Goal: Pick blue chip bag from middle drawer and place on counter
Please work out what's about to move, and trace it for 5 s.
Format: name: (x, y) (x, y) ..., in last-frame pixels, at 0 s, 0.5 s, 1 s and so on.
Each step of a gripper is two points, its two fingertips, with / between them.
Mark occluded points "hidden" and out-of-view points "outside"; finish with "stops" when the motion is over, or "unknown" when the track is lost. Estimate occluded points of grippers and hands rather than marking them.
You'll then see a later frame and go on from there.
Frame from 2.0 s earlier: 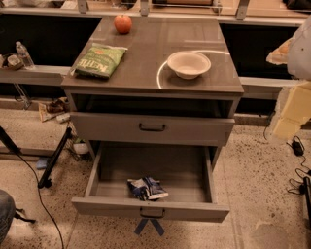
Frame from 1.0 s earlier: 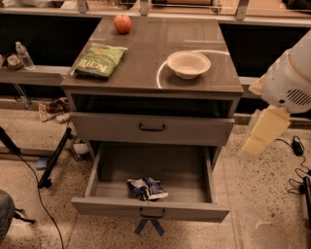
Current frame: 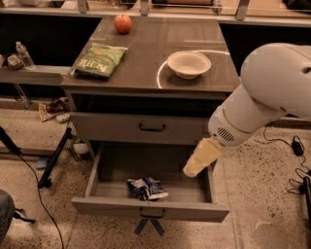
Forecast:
robot gripper with yellow fingers: (188, 174)/(206, 129) (179, 181)/(199, 138) (170, 188)/(193, 147) (160, 194)/(182, 158) (152, 194)/(173, 163) (151, 192)/(172, 163) (146, 186)/(168, 164) (143, 186)/(164, 166) (138, 187)/(158, 169) (137, 190)/(158, 173) (136, 193)/(156, 176)

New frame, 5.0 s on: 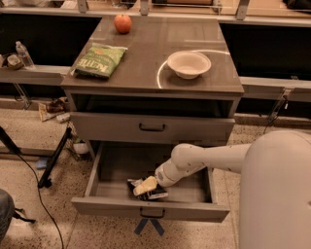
blue chip bag: (147, 189) (147, 189) (147, 188) (149, 186) (157, 179) (173, 167) (187, 151) (188, 150) (190, 147) (192, 134) (193, 122)
robot gripper with yellow fingers: (136, 193)/(156, 176) (138, 194)/(154, 179) (143, 193)/(152, 184) (147, 190)/(153, 183) (156, 184)/(161, 177) (172, 172)/(178, 165) (188, 156)/(192, 149) (190, 155)/(195, 148) (192, 152)/(197, 145) (195, 141)/(200, 133) (198, 129)/(203, 121)

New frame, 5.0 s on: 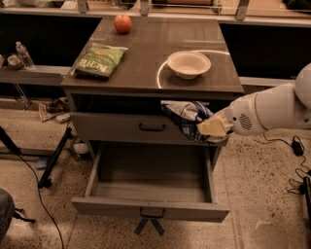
blue chip bag: (193, 122) (187, 106) (180, 91) (173, 73) (163, 56) (149, 39) (134, 24) (136, 24) (143, 29) (149, 33) (152, 32)
robot gripper with yellow fingers: (198, 129)/(203, 121) (192, 114)/(197, 106) (186, 99)/(191, 91) (180, 82)/(185, 74) (170, 65)/(176, 57) (155, 48)/(161, 41) (139, 32)/(145, 25) (138, 31)/(144, 24) (143, 34)/(148, 29) (142, 39)/(152, 27) (142, 43)/(160, 22)

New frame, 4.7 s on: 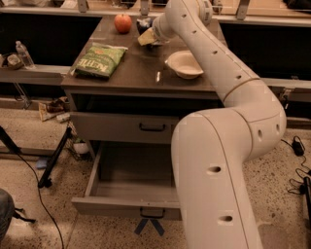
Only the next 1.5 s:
robot gripper with yellow fingers: (139, 42)/(155, 24) (143, 44)/(162, 22) (161, 36)/(184, 12) (193, 28)/(214, 4)

